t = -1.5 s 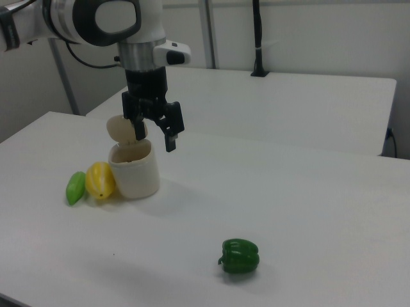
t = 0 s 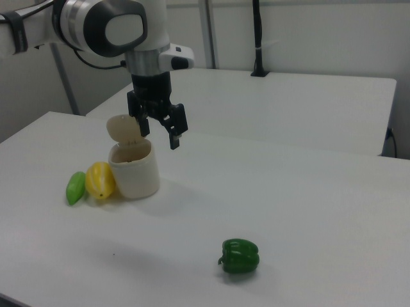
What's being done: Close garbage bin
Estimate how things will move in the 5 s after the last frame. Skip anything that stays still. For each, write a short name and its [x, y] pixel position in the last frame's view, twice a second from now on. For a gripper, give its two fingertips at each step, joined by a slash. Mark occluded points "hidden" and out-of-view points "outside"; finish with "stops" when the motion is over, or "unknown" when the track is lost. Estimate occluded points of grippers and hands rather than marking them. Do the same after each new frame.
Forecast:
cream garbage bin lid: [127, 129] [127, 129] [127, 129] [127, 129] [127, 129] [127, 129] [127, 129] [127, 129] [127, 129] [127, 132] [128, 139]
gripper: [174, 146]/[147, 135] [166, 141]/[142, 130] [144, 138]/[136, 134] [130, 135]/[126, 134] [135, 122]/[135, 122] [140, 112]/[139, 111] [144, 107]/[143, 107] [138, 101]/[137, 101] [129, 107]/[129, 107] [130, 114]/[129, 114] [127, 129]/[126, 129]

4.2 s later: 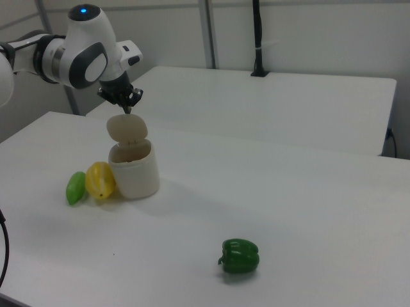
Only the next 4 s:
cream garbage bin lid: [127, 129] [128, 135] [129, 142] [130, 146] [131, 149] stops
gripper: [129, 112]/[129, 112] [127, 125]/[127, 125] [128, 136]/[128, 136] [130, 150]/[130, 150] [132, 155]/[132, 155] [135, 154]/[135, 154] [146, 147]/[145, 147] [154, 145]/[129, 136] [171, 148]/[144, 136]

